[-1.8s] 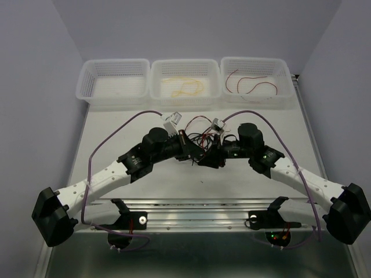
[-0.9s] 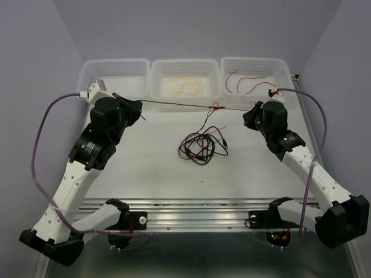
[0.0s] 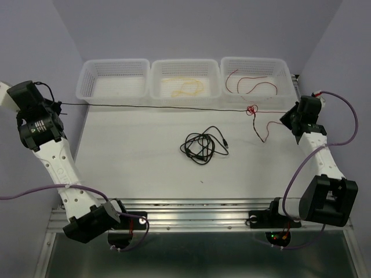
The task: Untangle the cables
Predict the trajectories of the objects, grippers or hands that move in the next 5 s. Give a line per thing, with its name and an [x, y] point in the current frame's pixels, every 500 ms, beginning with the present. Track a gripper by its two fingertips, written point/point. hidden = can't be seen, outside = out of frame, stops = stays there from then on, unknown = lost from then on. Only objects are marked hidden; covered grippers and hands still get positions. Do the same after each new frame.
thin black wire: [165, 110] [183, 130] [160, 133] [162, 135] [158, 135] [144, 113] [126, 93] [162, 102] [212, 84] [170, 112] [165, 120]
thin red wire: [264, 119] [261, 122] [233, 119] [225, 124] [221, 124] [232, 119] [246, 122] [246, 124] [245, 124] [245, 124] [252, 90]
robot's left gripper: [51, 107]/[51, 107] [92, 127]/[92, 127] [111, 149]/[125, 135] [184, 126]/[199, 132] [195, 125]/[196, 125] [164, 91]/[164, 91] [111, 63]/[111, 63] [175, 75]/[175, 75] [188, 44]/[188, 44] [145, 97]/[145, 97] [135, 113]/[135, 113]
robot's right gripper: [285, 118]/[285, 118] [268, 114]/[268, 114] [230, 103]/[230, 103] [216, 100]/[216, 100] [215, 103]/[215, 103] [237, 111]/[237, 111] [260, 126]/[260, 126] [250, 124]/[250, 124] [248, 127]/[248, 127] [252, 128]/[252, 128] [265, 52]/[265, 52]

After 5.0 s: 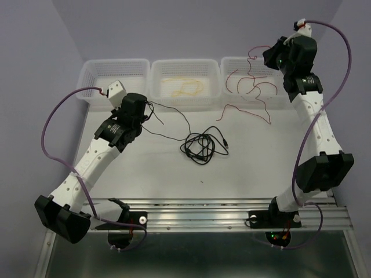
thin black wire: [165, 120] [167, 121] [168, 122] [168, 122] [168, 122] [168, 122] [168, 122] [168, 122] [167, 121] [168, 114] [145, 90]
thin red wire: [252, 90] [248, 85] [245, 93] [245, 93] [245, 93] [245, 93] [250, 91] [271, 71] [261, 78] [264, 86] [266, 88]
robot's left gripper: [135, 113]/[135, 113] [138, 116]/[138, 116] [140, 116]/[140, 116] [141, 120]/[141, 120] [140, 120]/[140, 120] [140, 120]/[140, 120] [139, 119]/[139, 119] [139, 119]/[139, 119] [139, 116]/[139, 116] [141, 101]/[141, 101] [127, 63]/[127, 63]
robot's right gripper: [265, 52]/[265, 52] [263, 38]/[263, 38] [248, 66]/[265, 70] [264, 100]/[281, 108] [256, 106]/[269, 110] [263, 103]/[263, 103] [265, 90]/[265, 90] [284, 29]/[284, 29] [269, 57]/[271, 59] [251, 75]/[267, 79] [244, 88]/[260, 88]

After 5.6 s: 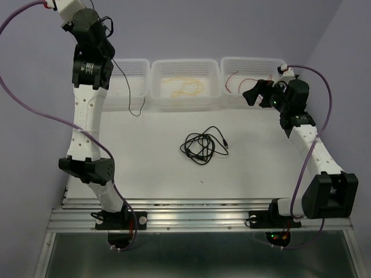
thin black wire: [114, 57] [119, 98] [118, 104] [116, 103] [116, 103] [116, 103] [116, 103] [113, 96] [107, 83] [101, 69] [103, 66]
robot's left gripper: [81, 19]/[81, 19] [97, 50]/[97, 50] [96, 72]/[112, 64] [95, 64]/[113, 55] [113, 140]/[129, 128] [121, 141]/[133, 129] [123, 131]/[127, 127] [117, 113]/[117, 113] [78, 42]/[78, 42] [79, 46]/[79, 46] [79, 34]/[79, 34]
robot's right gripper: [243, 93]/[259, 92] [243, 94]/[259, 93] [243, 98]/[259, 98] [244, 101]/[260, 101] [243, 106]/[258, 106] [241, 111]/[256, 111] [242, 111]/[257, 111] [243, 111]/[258, 111] [243, 111]/[258, 111] [242, 114]/[257, 115] [240, 117]/[255, 119]

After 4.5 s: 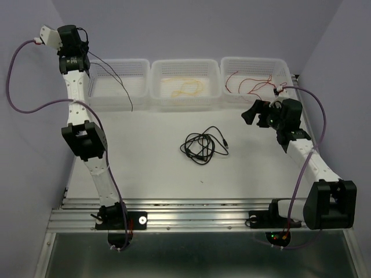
thin black wire: [101, 69] [103, 66] [99, 58] [114, 78] [115, 77] stops
black USB cable: [207, 144] [207, 144] [207, 144] [207, 144] [207, 144] [207, 144] [207, 144] [206, 142] [206, 140] [210, 132] [222, 115]
robot's left gripper: [79, 46]/[79, 46] [79, 34]/[79, 34] [71, 21]/[71, 21] [100, 65]/[100, 65] [111, 76]/[115, 70] [104, 77]/[111, 61] [108, 87]/[121, 71] [139, 152]/[152, 139] [152, 153]/[165, 142] [178, 152]/[193, 144] [185, 150]/[199, 143]
robot's right gripper: [242, 114]/[257, 115] [240, 117]/[255, 119] [240, 117]/[255, 118] [239, 119]/[254, 121] [239, 120]/[253, 122] [239, 118]/[254, 120] [216, 131]/[232, 127] [207, 153]/[221, 144] [211, 148]/[211, 148] [211, 128]/[211, 128] [220, 89]/[220, 89]

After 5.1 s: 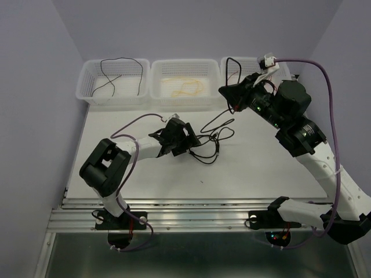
coiled thick black cable: [203, 149] [209, 148] [150, 104] [121, 68] [118, 62] [125, 81] [128, 89] stops
black USB cable: [224, 111] [226, 115] [241, 118] [238, 126] [231, 121] [228, 117] [214, 116] [206, 124] [202, 122] [197, 120] [186, 110]
robot's left gripper: [186, 150]/[200, 143] [198, 151]/[198, 151] [139, 110]/[139, 110] [101, 61]/[101, 61] [98, 51]/[98, 51] [100, 71]/[115, 59] [155, 95]/[171, 92] [182, 137]/[195, 135] [192, 140]/[201, 137] [193, 131]/[193, 131] [182, 117]/[182, 117]
robot's right gripper: [219, 87]/[219, 87] [226, 92]/[226, 92] [241, 102]/[241, 102] [235, 114]/[235, 114] [231, 108]/[231, 108] [228, 101]/[228, 101] [216, 100]/[216, 100] [204, 107]/[204, 107] [201, 108]/[201, 108] [201, 119]/[201, 119] [197, 128]/[210, 122]

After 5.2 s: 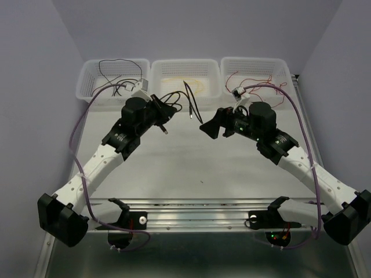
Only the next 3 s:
black USB cable: [181, 105] [123, 68] [117, 77] [112, 82] stops
robot's left gripper: [174, 108]/[174, 108] [119, 72]/[120, 72] [111, 61]/[111, 61] [103, 70]/[117, 60] [136, 125]/[152, 114] [127, 147]/[141, 134] [126, 147]/[141, 134]
robot's right gripper: [199, 127]/[213, 121] [216, 120]/[233, 118] [214, 121]/[233, 121] [216, 121]/[235, 122] [250, 126]/[267, 134] [253, 133]/[270, 143] [254, 134]/[270, 144]

